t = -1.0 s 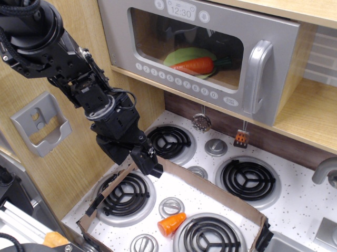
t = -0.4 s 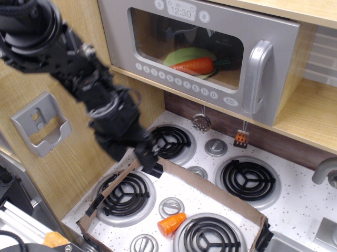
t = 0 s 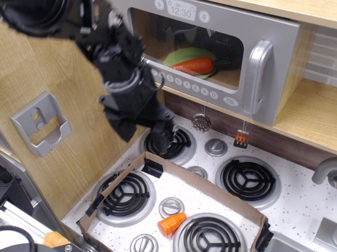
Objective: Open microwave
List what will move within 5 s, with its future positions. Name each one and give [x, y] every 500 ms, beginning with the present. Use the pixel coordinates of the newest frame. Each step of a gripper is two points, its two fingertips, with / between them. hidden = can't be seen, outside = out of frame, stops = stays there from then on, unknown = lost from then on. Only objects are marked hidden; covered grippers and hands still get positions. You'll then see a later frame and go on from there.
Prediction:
gray microwave door: [192, 52] [192, 52] [192, 52] [192, 52] [192, 52] [191, 54] [186, 58] [181, 61] stops
black robot gripper: [127, 141]/[161, 152] [156, 110]/[193, 123] [195, 97]/[233, 112] [220, 85]/[258, 99] [231, 80]/[264, 91] [231, 90]/[254, 98] [222, 102]/[243, 110] [199, 117]/[231, 127] [162, 161]/[210, 169] [211, 166]/[258, 180] [288, 138]/[334, 151]

